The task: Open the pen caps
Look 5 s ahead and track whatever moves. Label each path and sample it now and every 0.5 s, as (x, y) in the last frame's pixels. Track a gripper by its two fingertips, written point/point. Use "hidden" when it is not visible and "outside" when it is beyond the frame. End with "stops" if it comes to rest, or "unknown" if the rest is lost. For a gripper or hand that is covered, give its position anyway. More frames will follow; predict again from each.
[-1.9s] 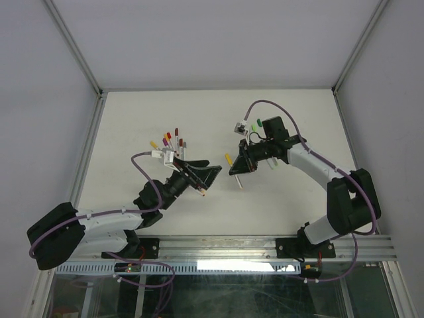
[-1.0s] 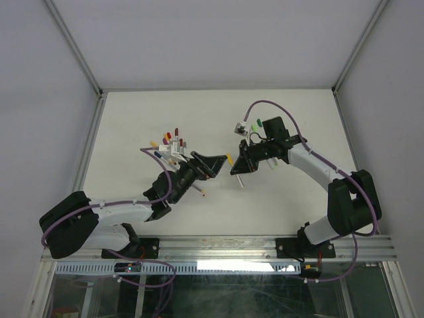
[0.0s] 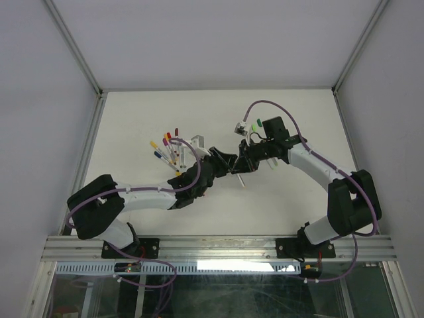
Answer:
white pen body with yellow end: (238, 173) (238, 171) (235, 167) (230, 161) (246, 157) (256, 159) (261, 163) stops
robot's left gripper: (231, 157)/(236, 156) (231, 155)/(232, 154) (229, 149)/(230, 148) (199, 115)/(200, 114) (182, 109)/(183, 109) (185, 128)/(186, 127) (193, 137)/(194, 136) (206, 146)/(207, 145) (223, 155)/(224, 155) (238, 147)/(239, 146) (247, 138)/(249, 138)
robot's right gripper: (231, 172)/(232, 171) (231, 173)/(232, 170) (228, 174)/(228, 174) (225, 171)/(225, 170) (242, 164)/(242, 164) (260, 165)/(261, 164) (263, 166)/(265, 165) (263, 166)/(265, 165) (261, 166)/(265, 164) (261, 159)/(268, 157) (268, 152)/(275, 150)

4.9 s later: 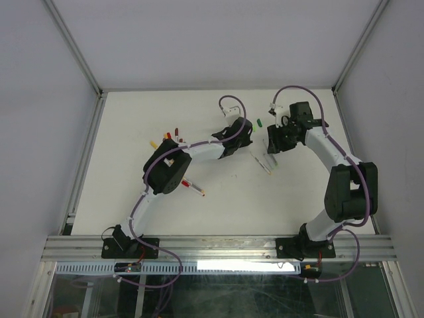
robot's left gripper: (247, 139)/(249, 139) (243, 134)/(248, 133) (242, 132)/(249, 130) (228, 130)/(240, 131) (197, 157)/(213, 159) (170, 152)/(188, 151) (161, 153)/(176, 148) (144, 161)/(160, 152) (143, 164)/(159, 154) (144, 166)/(159, 156) (148, 167)/(163, 157)
robot's right gripper: (268, 152)/(275, 149) (268, 152)/(275, 150) (266, 151)/(273, 149) (260, 148)/(265, 144) (247, 162)/(250, 154) (223, 182)/(224, 172) (205, 174)/(209, 166) (195, 183)/(198, 177) (195, 188)/(197, 184) (197, 188)/(199, 183) (199, 183)/(200, 180)

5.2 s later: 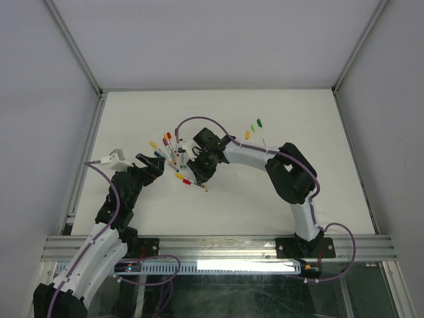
yellow pen cap: (179, 176) (179, 176) (180, 174) (193, 173) (194, 171) (196, 169) (201, 164) (200, 162) (199, 161) (205, 160) (207, 155)
white pen body with yellow end: (194, 183) (194, 183) (195, 180) (207, 179) (208, 177) (210, 175) (214, 171) (213, 171) (212, 171) (217, 172) (220, 168)
robot's left gripper: (148, 167)/(163, 157) (148, 167)/(163, 157) (149, 167)/(164, 157) (149, 167)/(164, 157) (153, 168)/(167, 159) (166, 171)/(177, 162) (181, 166)/(189, 159) (196, 159)/(202, 152) (201, 156)/(202, 154) (207, 157)/(208, 156) (210, 151)/(211, 151)
robot's right gripper: (199, 183)/(200, 181) (198, 185)/(200, 183) (201, 182)/(201, 181) (213, 182)/(213, 181) (213, 178)/(214, 176) (216, 179)/(216, 179) (219, 173)/(219, 173) (215, 173)/(215, 173) (215, 172)/(215, 172) (215, 175)/(217, 172) (210, 176)/(211, 173)

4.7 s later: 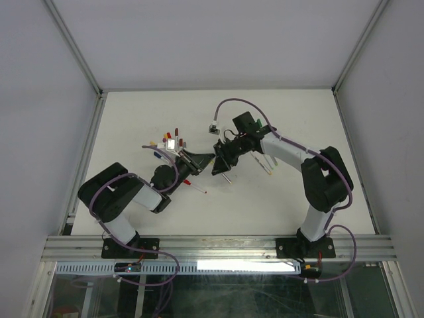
yellow pen cap: (209, 160) (206, 152) hidden hidden (172, 157) (177, 157) (185, 159) (197, 161) (216, 157) hidden hidden
white pen body with yellow end: (221, 173) (218, 165) (215, 161) (223, 163) (251, 165) (257, 166) stops
robot's left gripper: (212, 154)/(213, 154) (207, 146)/(208, 146) (188, 135)/(189, 134) (160, 125)/(161, 124) (172, 143)/(173, 142) (177, 148)/(177, 147) (187, 155)/(188, 154) (199, 157)/(200, 156) (220, 152)/(221, 151) (233, 143)/(235, 142) (239, 138)/(241, 138)
robot's right gripper: (212, 174)/(215, 170) (211, 175)/(211, 174) (209, 175)/(209, 174) (224, 179)/(225, 178) (257, 176)/(258, 176) (258, 173)/(261, 171) (261, 170)/(262, 170) (260, 170)/(262, 169) (259, 169)/(262, 167) (260, 159)/(265, 156) (264, 158)/(269, 155)

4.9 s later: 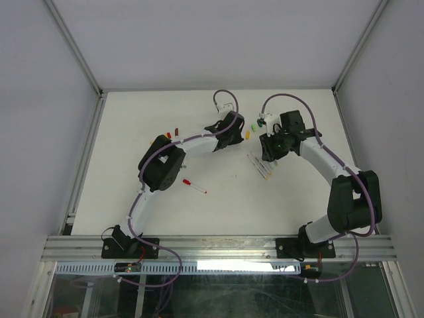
white pen with red cap: (195, 186) (195, 186) (195, 186) (195, 186) (195, 186) (195, 186) (195, 186) (195, 186) (195, 186) (201, 185) (216, 182)
robot's left gripper: (238, 139)/(240, 138) (239, 137)/(242, 137) (237, 137)/(242, 136) (223, 137)/(233, 137) (196, 154)/(214, 155) (174, 163)/(192, 162) (160, 167)/(176, 161) (159, 171)/(174, 164) (155, 176)/(170, 167) (152, 178)/(168, 168) (156, 176)/(171, 167)
robot's right gripper: (263, 158)/(269, 155) (265, 157)/(270, 154) (264, 156)/(270, 153) (260, 156)/(266, 151) (255, 158)/(259, 152) (229, 179)/(231, 166) (211, 190)/(215, 178) (204, 191)/(210, 181) (198, 190)/(201, 184) (200, 186)/(201, 185) (221, 185)/(222, 184)

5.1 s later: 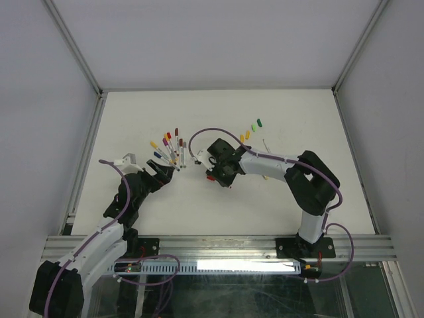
white pen with red cap: (219, 182) (220, 181) (220, 177) (216, 184) (208, 199) (205, 205) (205, 205) (205, 205) hidden hidden hidden
robot's left gripper: (157, 176)/(172, 167) (168, 173)/(180, 166) (183, 179)/(192, 172) (198, 175)/(205, 167) (196, 171)/(203, 162) (182, 167)/(194, 162) (200, 195)/(213, 191) (195, 207)/(205, 204) (200, 202)/(202, 201) (210, 186)/(213, 188) (211, 165)/(224, 177)
robot's right gripper: (222, 185)/(223, 183) (222, 184)/(223, 183) (224, 180)/(224, 180) (222, 177)/(222, 177) (223, 181)/(223, 181) (217, 183)/(218, 181) (226, 171)/(226, 170) (230, 166)/(231, 165) (231, 165)/(232, 164) (237, 161)/(238, 158) (241, 162)/(242, 158)

